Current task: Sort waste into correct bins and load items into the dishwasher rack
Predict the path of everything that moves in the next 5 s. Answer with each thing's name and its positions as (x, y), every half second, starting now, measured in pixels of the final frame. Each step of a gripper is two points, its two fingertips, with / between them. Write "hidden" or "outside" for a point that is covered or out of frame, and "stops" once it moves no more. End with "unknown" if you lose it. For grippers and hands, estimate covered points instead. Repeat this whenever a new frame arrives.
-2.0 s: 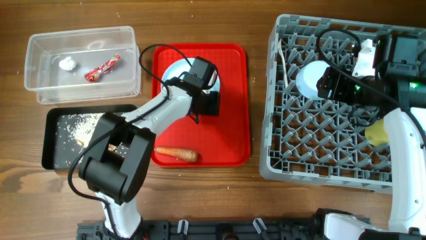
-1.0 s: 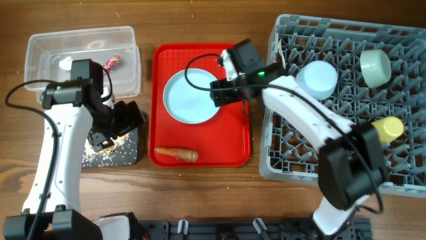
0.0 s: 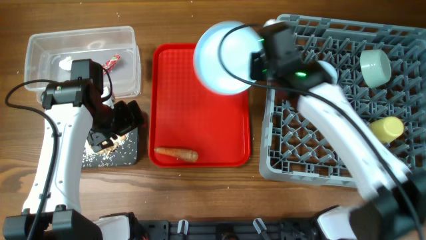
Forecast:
light blue plate: (228, 58) (376, 37) (358, 38) (350, 40) (347, 43) stops
orange carrot: (178, 154) (178, 154) (178, 154) (178, 154) (178, 154) (178, 155) (178, 158) (180, 151) (160, 128) (81, 133) (83, 132)
robot's left gripper: (114, 142)/(145, 124) (114, 142)/(145, 124) (114, 142)/(145, 124) (115, 141)/(145, 123) (168, 158)/(191, 130) (171, 167)/(189, 139) (175, 164)/(190, 141) (179, 153)/(184, 146) (158, 126)/(161, 122) (77, 144)/(79, 136) (73, 127)/(76, 110)
robot's right gripper: (269, 53)/(269, 53) (394, 39)/(394, 39) (351, 39)/(377, 37) (304, 67)/(341, 62) (281, 77)/(315, 72) stops

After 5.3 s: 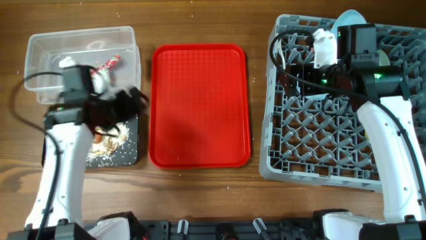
robot's left gripper: (127, 117)/(152, 105) (101, 131)/(137, 121) (92, 145)/(130, 137) (92, 146)/(130, 137) (93, 146)/(131, 138) (93, 146)/(131, 138) (93, 146)/(131, 138) (93, 146)/(131, 138) (105, 137)/(140, 133) (110, 128)/(143, 126) (110, 128)/(143, 126)
robot's right gripper: (281, 78)/(314, 74) (293, 100)/(327, 103) (303, 119)/(340, 119) (301, 119)/(336, 120) (302, 126)/(339, 119) (297, 125)/(333, 120) stops

